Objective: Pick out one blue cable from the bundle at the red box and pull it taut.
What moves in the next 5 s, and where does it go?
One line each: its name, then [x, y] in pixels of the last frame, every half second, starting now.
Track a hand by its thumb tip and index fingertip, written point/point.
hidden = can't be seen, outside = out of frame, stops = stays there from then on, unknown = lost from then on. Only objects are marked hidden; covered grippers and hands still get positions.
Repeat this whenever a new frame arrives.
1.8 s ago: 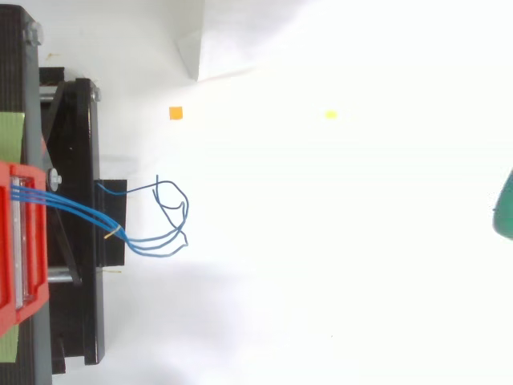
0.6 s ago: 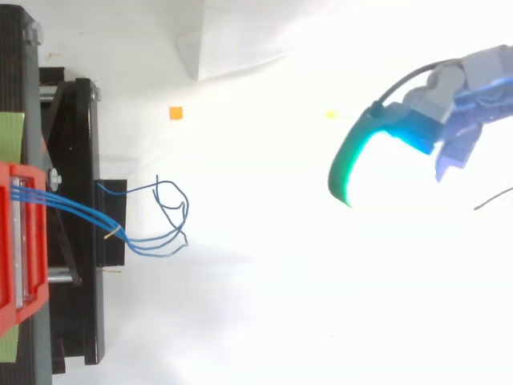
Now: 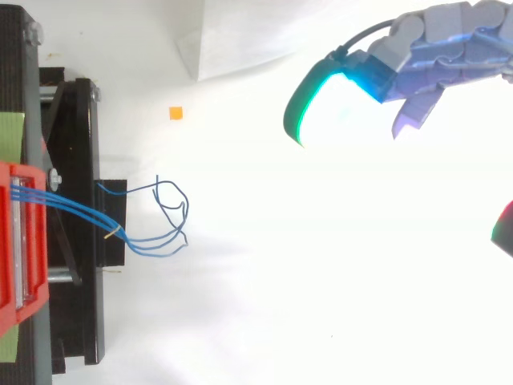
five-fingered robot hand: [487, 228]/[312, 150] [370, 245]/[258, 167] [308, 257]/[217, 181] [252, 268]/[179, 194] [221, 271]/[156, 207] [190, 275]/[134, 219] [147, 284]/[94, 233] [147, 291]/[92, 249] [147, 298]/[90, 266] [149, 286]/[100, 260] [149, 279]/[105, 258]

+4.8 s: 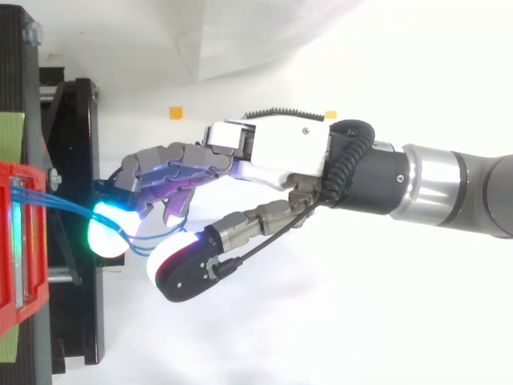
blue cable: [118, 226] [119, 226] [121, 226] [122, 226] [124, 220] [122, 225] [126, 225] [131, 225] [136, 223] [140, 222] [145, 220]
blue cable: [119, 231] [121, 231] [122, 230] [123, 230] [124, 224] [122, 229] [126, 231] [130, 233] [135, 233] [139, 233] [144, 231]
blue cable: [120, 233] [121, 233] [122, 233] [123, 233] [124, 227] [122, 233] [125, 238] [128, 242] [132, 242] [136, 242] [141, 242]
five-fingered robot hand: [151, 278]/[106, 257] [148, 279]/[105, 260] [144, 280]/[104, 263] [141, 282]/[103, 266] [136, 274]/[107, 262] [130, 276]/[111, 274] [135, 279]/[116, 281] [140, 282]/[121, 286] [144, 284]/[126, 287] [148, 286]/[131, 287] [156, 291]/[138, 288]

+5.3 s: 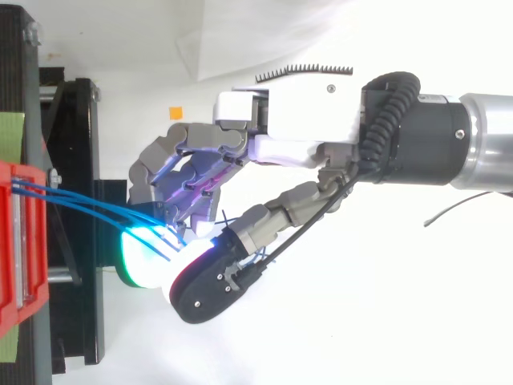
blue cable: [147, 217] [148, 206] [149, 191] [149, 183] [150, 179] [151, 174] [150, 170] stops
blue cable: [147, 226] [148, 215] [149, 200] [149, 190] [150, 187] [150, 184] [149, 182] [148, 184] [147, 196] [146, 209] [146, 213]
blue cable: [144, 242] [144, 232] [146, 218] [146, 220] [147, 219] [145, 230] [125, 239] [99, 242] [98, 235] stops
five-fingered robot hand: [168, 302]/[147, 287] [169, 282]/[152, 274] [152, 242]/[152, 253] [168, 253]/[153, 242] [157, 227]/[155, 239] [143, 214]/[154, 235] [138, 204]/[153, 233] [136, 196]/[154, 233] [136, 205]/[152, 233] [147, 226]/[149, 233] [152, 229]/[151, 233]

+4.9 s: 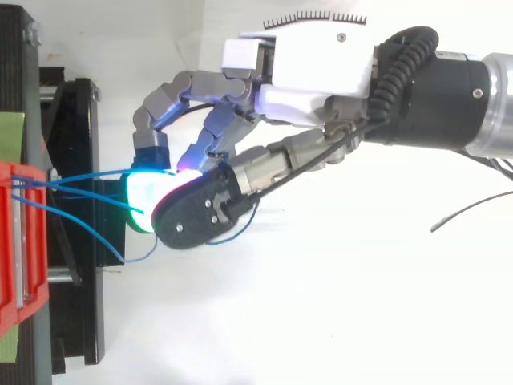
blue cable: [149, 170] [149, 167] [149, 166] [149, 157] [153, 140] [156, 124] [151, 84] [147, 60] [146, 67] [146, 91] [149, 122]
blue cable: [146, 213] [146, 209] [146, 225] [135, 251] [123, 248] [111, 245] stops
five-fingered robot hand: [152, 229]/[150, 233] [151, 232]/[157, 233] [180, 269]/[162, 230] [149, 201]/[147, 222] [147, 196]/[148, 218] [144, 191]/[148, 213] [140, 89]/[151, 138] [135, 30]/[152, 93] [130, 47]/[150, 101] [123, 87]/[147, 126] [120, 128]/[142, 154]

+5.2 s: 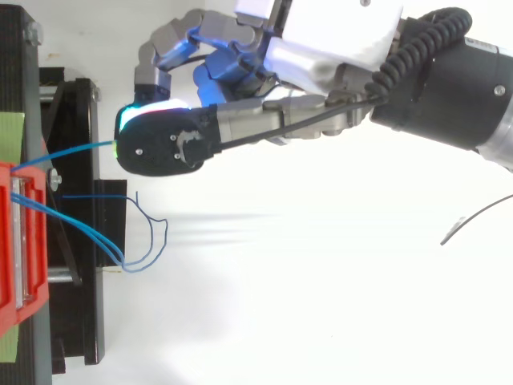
blue cable: [151, 137] [152, 158] [152, 152] [152, 141] [152, 135] [152, 140] [152, 148] [152, 153] [153, 154] [153, 157] [153, 160]
five-fingered robot hand: [118, 148]/[139, 167] [120, 184]/[139, 194] [121, 185]/[139, 195] [119, 163]/[139, 184] [117, 145]/[141, 176] [116, 151]/[140, 180] [116, 161]/[140, 183] [117, 168]/[140, 184] [119, 166]/[144, 186] [121, 167]/[144, 188] [123, 169]/[145, 191]

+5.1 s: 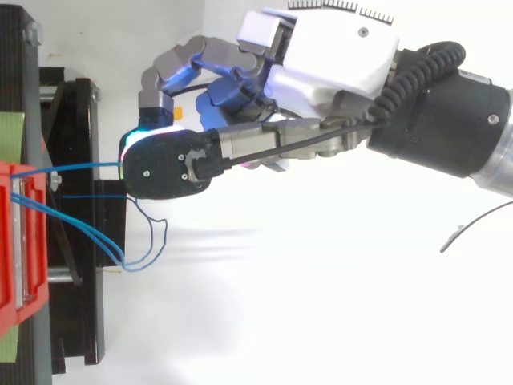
blue cable: [153, 160] [153, 160] [153, 160] [153, 160] [154, 159] [170, 164] [197, 195] [200, 225] [200, 241] [199, 249] [199, 249]
blue cable: [109, 243] [109, 243] [109, 243] [109, 243] [109, 243] [108, 243] [95, 247] [97, 252] [86, 256] stops
blue cable: [98, 241] [98, 241] [98, 241] [98, 241] [98, 241] [97, 241] [87, 244] [82, 250] [75, 254] [74, 258] [74, 258]
five-fingered robot hand: [123, 169]/[145, 191] [124, 174]/[146, 191] [125, 178]/[146, 192] [122, 177]/[145, 190] [121, 177]/[146, 189] [163, 181]/[187, 194] [242, 213]/[262, 222] [259, 246]/[278, 250] [281, 262]/[292, 263] [270, 275]/[279, 269] [269, 276]/[278, 269]

